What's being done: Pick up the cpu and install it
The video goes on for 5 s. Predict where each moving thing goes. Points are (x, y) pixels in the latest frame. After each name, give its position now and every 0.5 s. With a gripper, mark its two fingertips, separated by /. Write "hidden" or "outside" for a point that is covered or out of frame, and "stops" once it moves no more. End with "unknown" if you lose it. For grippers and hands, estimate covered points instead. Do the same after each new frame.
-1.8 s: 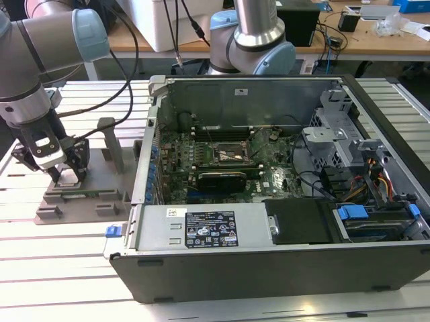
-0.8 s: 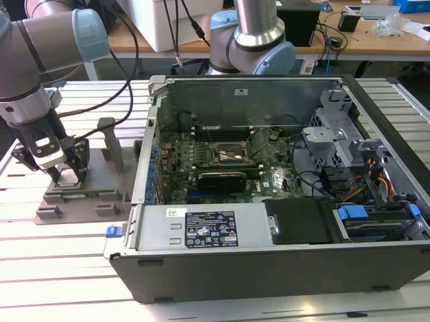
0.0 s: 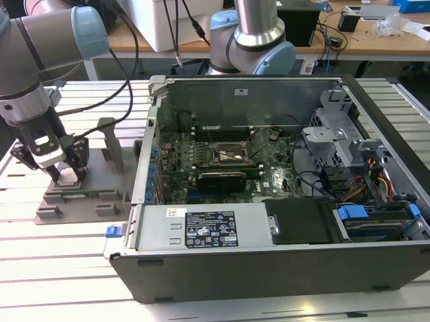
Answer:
silver CPU chip: (68, 177) (67, 175) (65, 173) (64, 170) (62, 169) (61, 166) (58, 162) (56, 158) (53, 155) (51, 151) (48, 147)
gripper: (80, 177)/(59, 179) (78, 175)/(57, 176) (77, 172)/(56, 174) (77, 171)/(55, 172) (75, 169)/(53, 170) (74, 166)/(52, 168) (70, 158)/(47, 160) (69, 156)/(45, 157) (67, 153)/(44, 155) (66, 150)/(42, 151) (64, 145)/(39, 147)

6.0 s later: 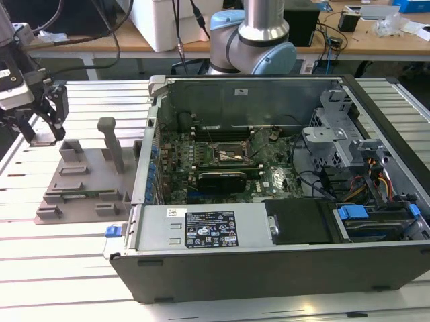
silver CPU chip: (44, 139) (41, 135) (39, 131) (36, 127) (33, 123) (30, 117) (27, 112) (25, 107) (21, 101) (17, 94) (13, 87)
gripper: (60, 138)/(35, 140) (58, 135)/(33, 136) (56, 131)/(30, 132) (54, 127)/(28, 128) (51, 122)/(25, 123) (48, 115)/(21, 116) (45, 110)/(18, 111) (43, 106)/(15, 107) (40, 99)/(11, 100) (37, 93)/(8, 94) (35, 89)/(5, 90)

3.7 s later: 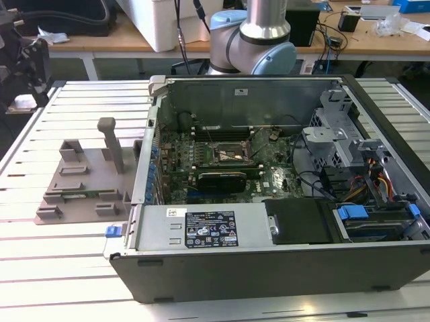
silver CPU chip: (24, 105) (20, 98) (16, 91) (12, 84) (9, 77) (5, 69) (2, 61) (1, 57) (0, 55) (11, 55) (34, 56)
gripper: (42, 104)/(14, 105) (38, 96)/(10, 98) (36, 91)/(7, 93) (33, 86)/(4, 88) (30, 79)/outside (25, 70)/outside (22, 64)/outside (19, 58)/outside (20, 58)/outside (34, 58)/(2, 60) (56, 59)/(24, 61)

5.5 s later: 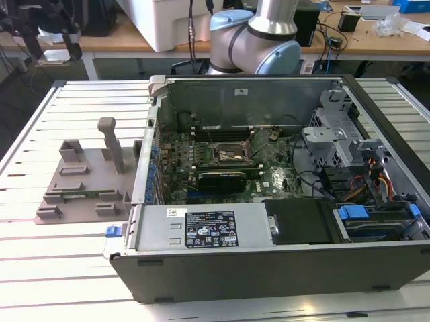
silver CPU chip: (56, 57) (69, 57) (83, 57) (101, 58) (119, 59) (135, 63) (146, 67) (155, 71) (164, 75) (173, 79) (180, 82)
gripper: (75, 60)/(44, 61) (90, 60)/(58, 61) (103, 60)/(72, 61) (119, 60)/(88, 61) (136, 61)/(106, 62) (155, 66)/(125, 67) (166, 71)/(137, 72) (175, 77)/(147, 77) (182, 80)/(154, 80) (188, 83)/(161, 84) (195, 86)/(168, 86)

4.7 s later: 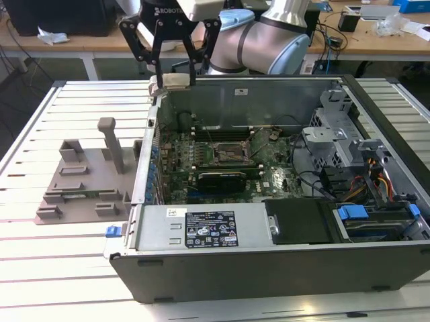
silver CPU chip: (176, 81) (182, 83) (188, 85) (194, 87) (200, 89) (206, 91) (211, 95) (216, 99) (221, 104) (225, 108) (227, 112)
gripper: (191, 84)/(163, 85) (199, 87)/(173, 88) (205, 89)/(179, 90) (209, 90)/(183, 91) (213, 92)/(187, 92) (218, 93)/(192, 94) (224, 98)/(200, 99) (229, 102)/(205, 103) (234, 106)/(210, 107) (236, 110)/(213, 111) (238, 115)/(216, 115)

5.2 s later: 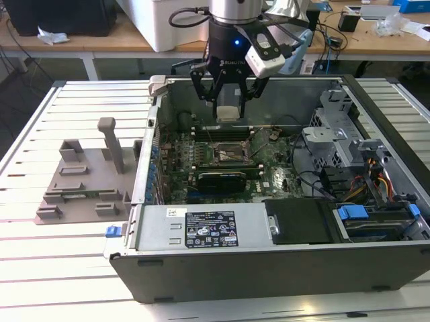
silver CPU chip: (228, 113) (229, 117) (230, 121) (231, 125) (232, 127) (233, 127) (234, 129) (234, 130) stops
gripper: (239, 116)/(216, 117) (240, 120)/(218, 121) (241, 122)/(219, 123) (241, 127)/(220, 127) (242, 128)/(221, 129) (243, 128)/(223, 129) (243, 129)/(223, 130) (244, 132)/(224, 132) stops

